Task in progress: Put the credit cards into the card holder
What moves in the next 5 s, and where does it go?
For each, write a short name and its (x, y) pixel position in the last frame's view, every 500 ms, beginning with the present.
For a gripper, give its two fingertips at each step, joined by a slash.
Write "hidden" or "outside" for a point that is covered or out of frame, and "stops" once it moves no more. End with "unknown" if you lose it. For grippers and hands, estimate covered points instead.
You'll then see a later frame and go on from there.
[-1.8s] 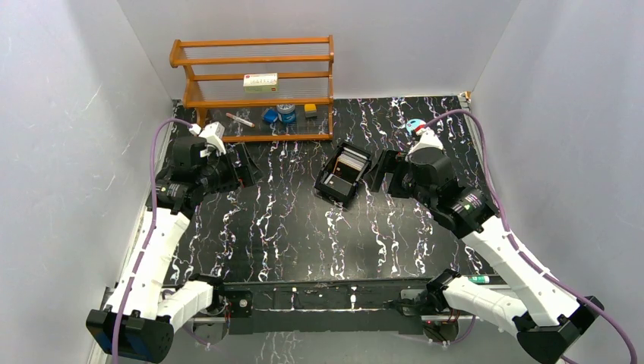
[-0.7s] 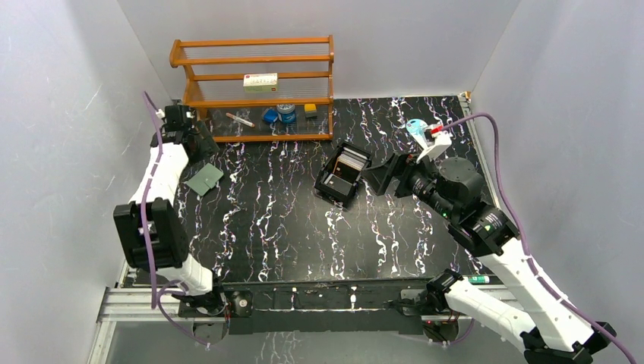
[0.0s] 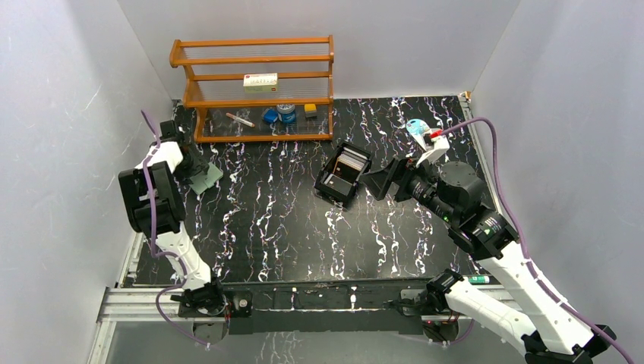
green card holder: (204, 179) (247, 188) (294, 224) (301, 232) (304, 233) (306, 234) stops
robot's left gripper: (194, 182)/(206, 174) (236, 190)/(246, 186) (280, 226)/(293, 223) (279, 223)/(299, 220) (292, 248)/(306, 246) (307, 239)/(323, 235) (250, 199)/(277, 197) (218, 205)/(248, 201) stops
robot's right gripper: (361, 175)/(384, 172) (359, 179)/(382, 178) (357, 184)/(381, 185) (352, 196)/(374, 205) (350, 203)/(370, 213) (342, 220)/(358, 227) (314, 234)/(322, 235) (307, 231)/(315, 229) (310, 235)/(318, 233) (306, 229)/(314, 227) (307, 229)/(314, 227)

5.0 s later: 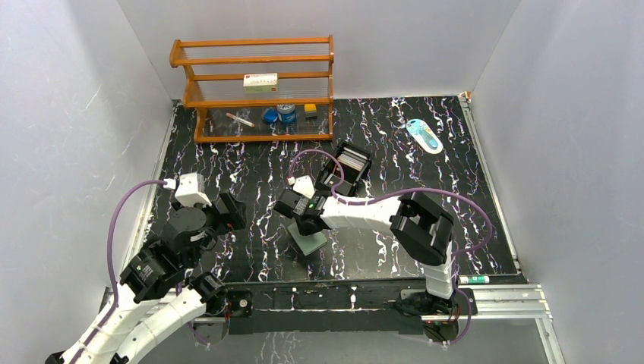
green card holder: (308, 236) (307, 236) (305, 236) (306, 237) (311, 238) (314, 237) (318, 237) stops
robot's left gripper: (214, 206)/(245, 201) (218, 207)/(249, 202) (261, 225)/(285, 221) (279, 233)/(299, 227) (279, 237)/(295, 232) (290, 239)/(306, 235) (291, 235)/(304, 233) (292, 235)/(304, 233) (293, 241)/(303, 240) (295, 241)/(305, 239) (302, 242)/(310, 240)
robot's right gripper: (311, 228)/(312, 227) (315, 226)/(315, 226) (313, 222)/(313, 222) (311, 221)/(311, 221) (330, 222)/(330, 222) (350, 224)/(350, 224) (354, 230)/(354, 230) (358, 232)/(358, 232) stops

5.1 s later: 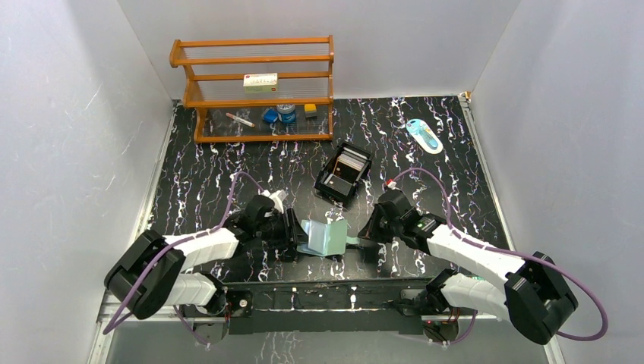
robot's left gripper: (301, 243)/(310, 240) (311, 231)/(312, 231) (301, 226)/(303, 226) (299, 229)/(301, 228) (298, 230)/(300, 229) (299, 234)/(301, 234) (299, 242)/(305, 240) (303, 237)/(304, 237) (304, 236)/(306, 235) (295, 242)/(302, 239) (301, 243)/(304, 242)
robot's right gripper: (360, 235)/(360, 235) (350, 230)/(361, 234) (330, 217)/(341, 222) (307, 219)/(323, 223) (301, 220)/(318, 223) (323, 227)/(332, 228) (342, 237)/(350, 237) (329, 222)/(331, 222) (319, 230)/(319, 230) (328, 233)/(328, 233) (327, 231)/(327, 231)

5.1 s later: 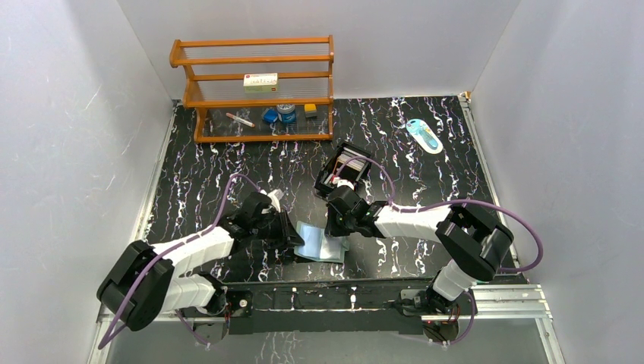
robot's right gripper: (327, 231)/(327, 231) (326, 229)/(326, 229) (323, 225)/(329, 224) (331, 177)/(346, 170) (342, 168)/(355, 156) (343, 175)/(355, 161) (344, 174)/(355, 160) (348, 172)/(356, 160) (348, 165)/(354, 158) stops

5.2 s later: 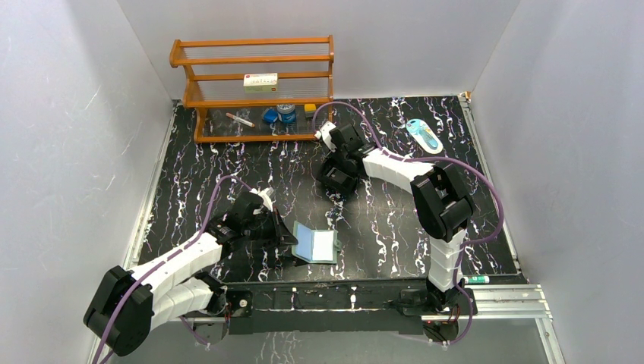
robot's right gripper: (353, 161)/(355, 158) (351, 162)/(360, 153) (353, 155)/(362, 146) (350, 160)/(360, 149) (353, 158)/(361, 150) (355, 156)/(359, 152) (356, 154)/(359, 151) (357, 152)/(359, 151) (358, 151)/(358, 151) (353, 145)/(353, 145) (343, 179)/(343, 179)

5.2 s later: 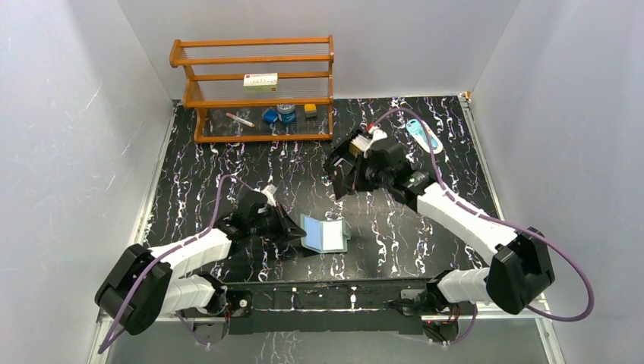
black credit card: (339, 183) (331, 220) (334, 233) (329, 234) (326, 236) (324, 239) (322, 240) (320, 240) (318, 241) (316, 242) (313, 242)
robot's left gripper: (304, 233)/(305, 232) (300, 237)/(303, 235) (298, 241)/(299, 240) (295, 247)/(296, 247) stops
robot's right gripper: (343, 182)/(343, 182) (333, 219)/(333, 219) (340, 232)/(340, 232) (335, 233)/(335, 233) (333, 237)/(333, 237) (329, 238)/(329, 238) (327, 239)/(327, 239) (326, 238)/(326, 238) (320, 238)/(323, 239) (316, 234)/(326, 236) (311, 237)/(318, 238)

